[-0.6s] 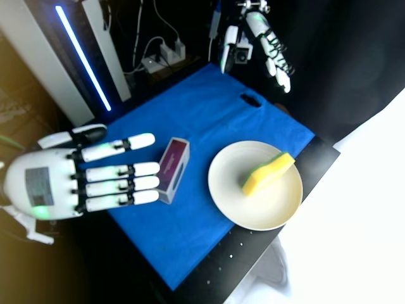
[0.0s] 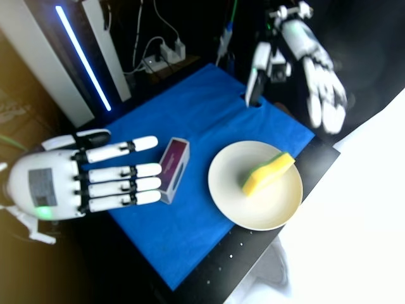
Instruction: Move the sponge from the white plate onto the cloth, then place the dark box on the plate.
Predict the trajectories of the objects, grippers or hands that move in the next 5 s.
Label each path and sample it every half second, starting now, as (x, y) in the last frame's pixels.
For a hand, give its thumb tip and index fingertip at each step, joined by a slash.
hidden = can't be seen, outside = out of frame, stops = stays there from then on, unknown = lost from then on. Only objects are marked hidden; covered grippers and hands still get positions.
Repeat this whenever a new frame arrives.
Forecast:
yellow sponge: (268, 173) (266, 171) (264, 161) (260, 115) (215, 98) (206, 95) stops
dark purple and grey box: (171, 170) (171, 170) (171, 170) (171, 170) (171, 170) (169, 170) (167, 169) (164, 168) (179, 136) (216, 149) (253, 163)
left robot hand: (108, 135)/(156, 141) (109, 136)/(157, 143) (109, 137)/(158, 144) (110, 137)/(159, 145) (112, 134)/(160, 141) (121, 146)/(165, 151) (132, 161)/(171, 165) (143, 177)/(177, 179) (156, 148)/(194, 146) (198, 159)/(234, 158) (241, 170)/(275, 170)
right robot hand: (248, 105)/(316, 125) (256, 135)/(296, 161) (262, 149)/(278, 178) (259, 98)/(271, 127) (215, 85)/(220, 106) (200, 79)/(210, 101) (192, 74)/(210, 101) (184, 70)/(210, 100) (185, 70)/(216, 95) (181, 73)/(210, 99) (177, 75)/(203, 103)

